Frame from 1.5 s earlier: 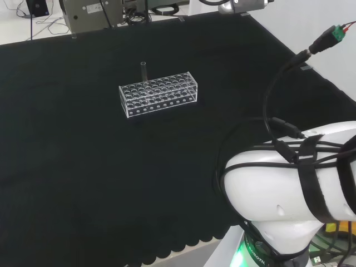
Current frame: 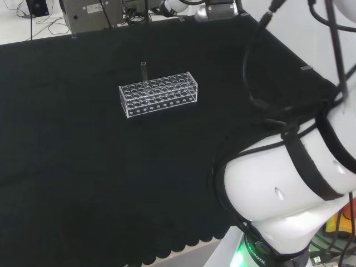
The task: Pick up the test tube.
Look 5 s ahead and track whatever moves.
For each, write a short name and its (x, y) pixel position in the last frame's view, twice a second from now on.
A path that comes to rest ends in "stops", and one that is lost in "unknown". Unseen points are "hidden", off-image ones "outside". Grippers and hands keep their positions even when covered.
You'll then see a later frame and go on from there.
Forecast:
robot's hand: outside (156, 14) (149, 26) (138, 40) (134, 56) (133, 65) (135, 71) (140, 72) (141, 72) (138, 72) (137, 72)

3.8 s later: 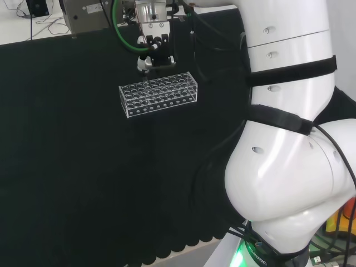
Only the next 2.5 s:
clear glass test tube: (145, 81) (144, 82) (144, 82) (143, 83) (144, 76) (144, 70)
robot's hand: (140, 72) (140, 72) (137, 72) (138, 72) (141, 65) (142, 56)

